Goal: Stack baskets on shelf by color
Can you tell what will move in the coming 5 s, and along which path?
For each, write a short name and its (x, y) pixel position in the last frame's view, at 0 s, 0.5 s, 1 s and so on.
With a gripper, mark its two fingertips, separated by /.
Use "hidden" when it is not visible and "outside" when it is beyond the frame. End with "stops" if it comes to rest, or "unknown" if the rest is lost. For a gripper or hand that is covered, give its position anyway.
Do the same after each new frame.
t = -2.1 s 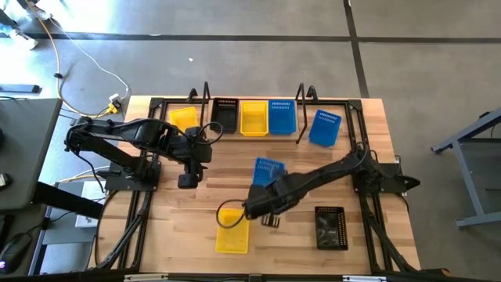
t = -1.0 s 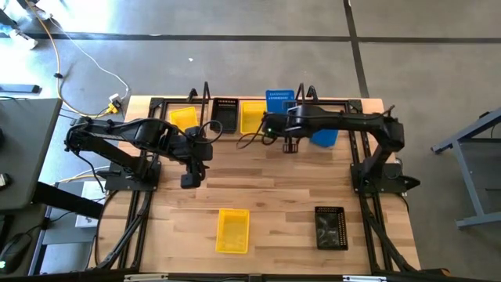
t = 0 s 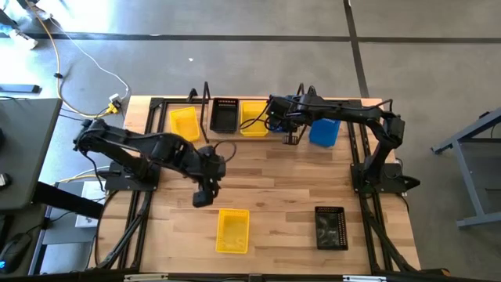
yellow plastic basket: (233, 231) (233, 231) (233, 231) (233, 231) (234, 230) (235, 229) (237, 222) (245, 188) (253, 154) (254, 112) (254, 110)
robot's left gripper: (220, 181)/(220, 188) (227, 206)/(226, 213) (226, 231)/(225, 238) (221, 243)/(219, 251) (228, 248)/(226, 255) (227, 248)/(226, 255) (228, 248)/(228, 249) (236, 225)/(236, 225) (247, 172)/(247, 172) (250, 129)/(250, 129) (249, 124)/(249, 124)
robot's right gripper: (286, 124)/(286, 121) (283, 123)/(285, 118) (280, 111)/(282, 107) (281, 112)/(284, 108) (283, 113)/(285, 109) (283, 114)/(286, 110) (290, 113)/(293, 109) (296, 114)/(299, 110) (295, 121)/(299, 117) stops

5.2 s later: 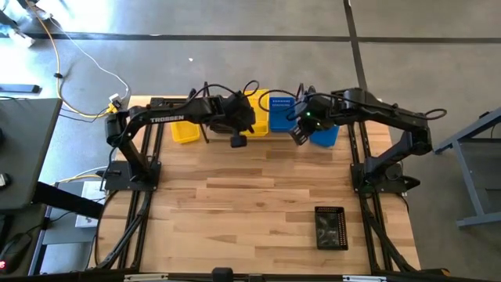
black plastic basket: (331, 228) (331, 228) (331, 228) (331, 228) (331, 228) (331, 228) (331, 228) (331, 228) (323, 227) (303, 210) (288, 184)
robot's left gripper: (250, 124)/(250, 124) (249, 126)/(249, 126) (249, 125)/(249, 126) (250, 126)/(250, 133) (247, 122)/(247, 130) (248, 123)/(248, 131) (254, 133)/(253, 141) (254, 134)/(254, 142) (256, 143)/(256, 151) (255, 162)/(253, 171) (253, 172)/(251, 180)
robot's right gripper: (299, 126)/(303, 122) (300, 142)/(305, 140) (305, 162)/(310, 161) (306, 182)/(311, 180) (323, 198)/(328, 197) (336, 215)/(342, 215) (342, 221)/(348, 221) (339, 224)/(344, 223) (337, 222)/(337, 222) (312, 205)/(312, 205) (297, 175)/(297, 175)

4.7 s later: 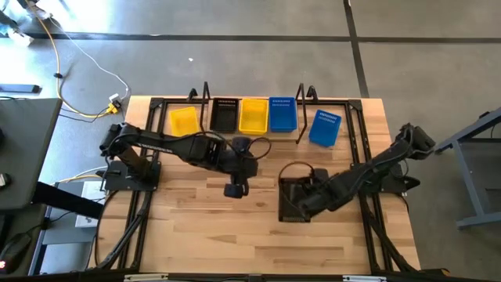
black plastic basket: (294, 200) (283, 174) (274, 152) (269, 142) (264, 139) (260, 137) (259, 136) (253, 129) (241, 115) (230, 107) (225, 107)
robot's left gripper: (253, 166)/(252, 175) (254, 172)/(251, 180) (254, 167)/(251, 174) (258, 158)/(256, 166) (255, 155)/(253, 163) (254, 146)/(253, 151) (254, 153)/(254, 153) (250, 151)/(250, 151) (243, 134)/(243, 134) (230, 123)/(230, 123) (224, 122)/(224, 122)
robot's right gripper: (306, 194)/(306, 194) (294, 166)/(294, 166) (286, 146)/(286, 146) (280, 138)/(280, 138) (277, 132)/(277, 132) (274, 135)/(274, 135) (274, 135)/(274, 135) (276, 124)/(283, 124) (291, 104)/(299, 102) (296, 98)/(304, 95) (296, 98)/(304, 95)

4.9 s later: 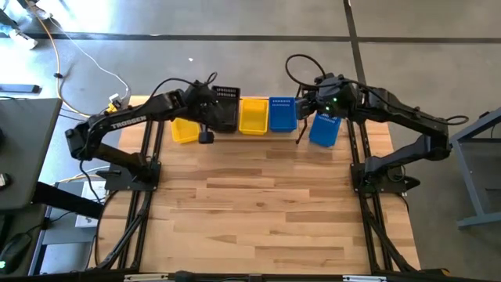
blue plastic basket: (325, 128) (325, 128) (325, 128) (325, 128) (325, 128) (325, 128) (325, 128) (325, 128) (325, 128) (324, 103) (324, 78)
robot's left gripper: (225, 123)/(225, 123) (225, 123)/(225, 123) (225, 124)/(225, 124) (229, 121)/(229, 126) (232, 114)/(232, 121) (232, 103)/(233, 110) (229, 92)/(231, 99) stops
robot's right gripper: (296, 98)/(304, 95) (296, 99)/(304, 96) (295, 100)/(303, 97) (298, 109)/(306, 106) (318, 104)/(328, 102) (335, 109)/(343, 109) (333, 123)/(340, 124) (333, 129)/(340, 132) (334, 134)/(337, 136) (335, 127)/(336, 127) (343, 88)/(343, 88)

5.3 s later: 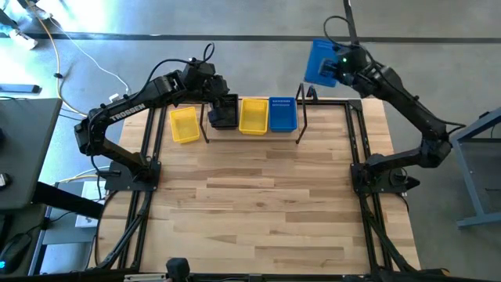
blue plastic basket: (323, 63) (289, 81) (283, 102) (282, 110) stops
robot's left gripper: (229, 91)/(231, 98) (229, 91)/(231, 98) (229, 91)/(230, 98) (229, 91)/(230, 98) (229, 91)/(230, 98) (225, 94)/(227, 101) (202, 108)/(204, 115) (195, 131)/(196, 137) (185, 135)/(186, 141) stops
robot's right gripper: (337, 69)/(337, 69) (302, 84)/(302, 84) (294, 104)/(294, 104) (293, 110)/(293, 110) (292, 111)/(294, 111) (290, 101)/(295, 101) (287, 79)/(291, 77) (293, 69)/(298, 66) stops

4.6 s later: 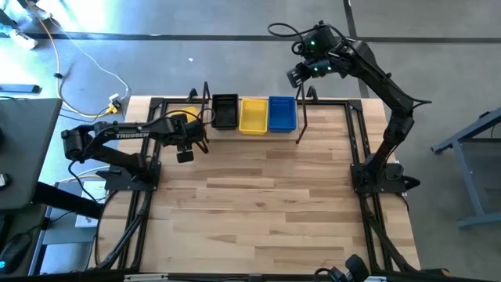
yellow plastic basket: (184, 125) (182, 122) (181, 120) (178, 113) (178, 89) (199, 70) (232, 83) (247, 99) (251, 106) (251, 108) (252, 111)
robot's left gripper: (186, 135)/(187, 142) (186, 138)/(187, 144) (187, 139)/(187, 140) (183, 132)/(183, 132) (182, 107)/(182, 107) (204, 87)/(204, 87) (232, 102)/(232, 102) (245, 117)/(245, 117) (249, 121)/(249, 121) stops

